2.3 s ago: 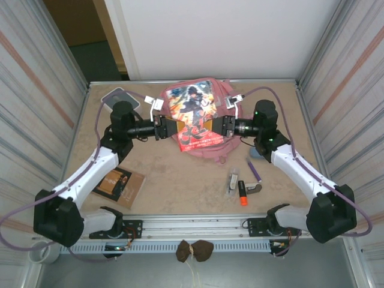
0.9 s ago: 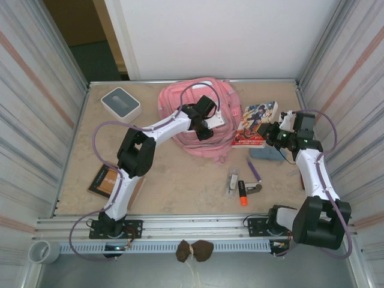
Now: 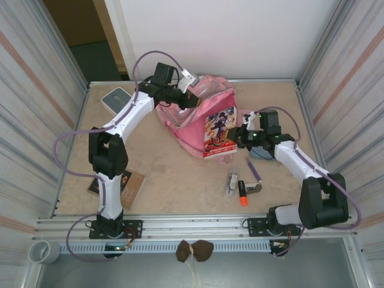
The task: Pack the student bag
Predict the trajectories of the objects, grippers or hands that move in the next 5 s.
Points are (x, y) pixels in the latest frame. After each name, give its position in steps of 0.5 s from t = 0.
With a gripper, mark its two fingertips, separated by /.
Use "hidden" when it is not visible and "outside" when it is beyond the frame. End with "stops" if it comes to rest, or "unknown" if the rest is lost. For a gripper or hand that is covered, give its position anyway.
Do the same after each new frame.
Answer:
colorful red comic book: (220, 132) (209, 115) hidden (202, 112) hidden hidden hidden hidden hidden hidden hidden
brown and black book: (117, 185) (117, 185) (117, 185) (117, 185) (117, 185) (119, 185) (141, 175) (155, 169) (160, 171) (168, 174) (172, 171)
robot's left gripper: (200, 101)/(200, 102) (202, 101)/(202, 101) (202, 99)/(202, 100) (200, 107)/(204, 108) (146, 138)/(159, 137) (123, 171)/(137, 164) (166, 167)/(180, 167) (136, 156)/(149, 151) (143, 171)/(153, 167) (151, 179)/(162, 175) (155, 178)/(162, 176)
robot's right gripper: (224, 136)/(226, 137) (210, 117)/(211, 119) (198, 112)/(203, 117) (225, 117)/(234, 121) (230, 130)/(242, 133) (223, 138)/(235, 140) (230, 137)/(243, 139) (192, 158)/(205, 158) (168, 165)/(180, 166) (178, 168)/(189, 169) (182, 170)/(184, 170)

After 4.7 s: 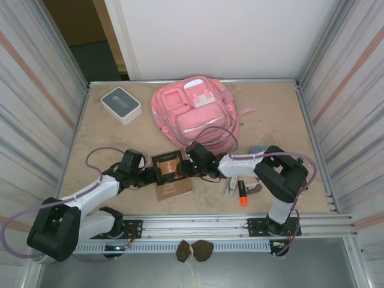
brown and black book: (172, 175) (173, 168) (173, 160) (170, 154) (167, 148) (176, 137) (185, 125) (214, 116) (262, 119) (258, 126) (242, 120)
robot's left gripper: (152, 179)/(162, 176) (153, 178)/(161, 174) (150, 165)/(157, 157) (154, 162)/(159, 153) (158, 152)/(159, 149) (164, 135)/(165, 134) (173, 124)/(173, 124) (177, 117)/(184, 116) (201, 122)/(212, 133) (205, 127)/(209, 133) (205, 116)/(205, 117)
robot's right gripper: (179, 170)/(188, 170) (181, 167)/(183, 167) (181, 152)/(182, 152) (178, 145)/(179, 145) (181, 143)/(181, 143) (186, 137)/(192, 140) (188, 127)/(188, 128) (221, 114)/(222, 115) (263, 121)/(264, 123) (262, 128)/(263, 130) (256, 127)/(257, 129)

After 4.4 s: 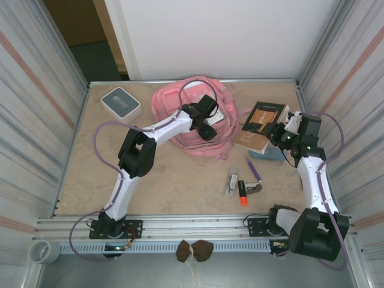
brown and black book: (261, 127) (245, 121) (229, 116) (214, 110) hidden hidden hidden hidden hidden hidden hidden
robot's left gripper: (203, 125)/(210, 135) (206, 123)/(207, 124) (197, 98)/(198, 98) (200, 98)/(201, 98) (200, 96)/(200, 96) (200, 100)/(201, 100) (197, 110)/(198, 110) (203, 114)/(204, 115) (199, 115)/(205, 120) (171, 132)/(175, 141) (166, 142)/(169, 150)
robot's right gripper: (262, 127)/(263, 129) (259, 127)/(261, 129) (234, 126)/(235, 128) (214, 111)/(215, 113) (207, 107)/(212, 113) (230, 118)/(242, 124) (229, 133)/(231, 133) (237, 120)/(238, 120) (246, 102)/(252, 106) (226, 136)/(237, 139) (225, 141)/(227, 141)

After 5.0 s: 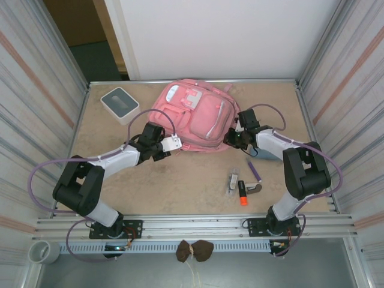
robot's left gripper: (166, 141)/(169, 150) (173, 142)/(174, 151) (179, 142)/(179, 149) (180, 143)/(180, 144) (181, 142)/(181, 142) (184, 140)/(184, 141) (186, 139)/(186, 139) (186, 139)/(186, 139) (185, 138)/(185, 138) (181, 139)/(181, 139) (181, 139)/(184, 148)
robot's right gripper: (225, 141)/(227, 141) (230, 130)/(230, 130) (230, 129)/(230, 129) (230, 129)/(230, 129) (230, 121)/(235, 124) (209, 153)/(218, 150) (191, 153)/(199, 149) (192, 145)/(198, 142) (198, 142)/(198, 142) (216, 145)/(216, 145) (217, 150)/(217, 150)

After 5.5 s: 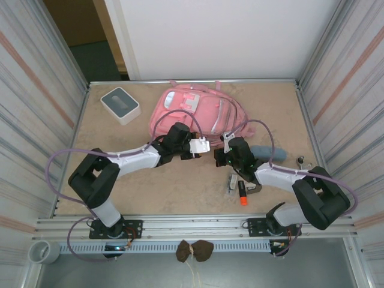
pink backpack: (199, 116) (199, 116) (187, 119) (183, 121) (181, 124) (178, 128) (177, 131) (177, 134) stops
robot's left gripper: (199, 139)/(200, 150) (203, 140)/(203, 142) (185, 139)/(186, 142) (193, 138)/(197, 152) (203, 146)/(203, 147) (189, 154)/(189, 155) (202, 148)/(206, 161) (205, 156)/(207, 164) (204, 163)/(206, 170) (205, 166)/(205, 167) (205, 166)/(205, 167)
robot's right gripper: (215, 150)/(215, 150) (216, 150)/(216, 150) (229, 142)/(229, 142) (219, 146)/(219, 146) (216, 149)/(216, 149) (227, 146)/(227, 146) (221, 145)/(221, 145) (222, 152)/(222, 152) (221, 155)/(221, 155) (219, 157)/(220, 157) (218, 160)/(220, 160)

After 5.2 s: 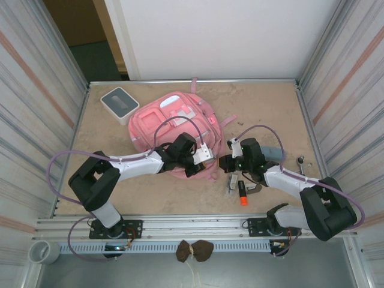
pink backpack: (176, 134) (176, 136) (176, 137) (178, 137) (182, 137) (186, 137) (186, 137) (189, 135) (192, 128) (192, 124) (194, 119)
robot's left gripper: (205, 166)/(205, 167) (200, 164)/(201, 165) (187, 157)/(190, 167) (204, 158)/(206, 164) (199, 166)/(199, 166) (193, 165)/(193, 165) (194, 167)/(194, 168) (189, 164)/(190, 165) (178, 154)/(178, 155) (171, 149)/(172, 150) (150, 125)/(161, 127)
robot's right gripper: (218, 160)/(219, 160) (227, 154)/(227, 154) (219, 155)/(219, 155) (216, 156)/(216, 156) (229, 149)/(229, 149) (229, 139)/(231, 139) (223, 130)/(232, 134) (230, 137)/(230, 137) (224, 139)/(225, 139) (219, 140)/(220, 140) (207, 148)/(214, 149)

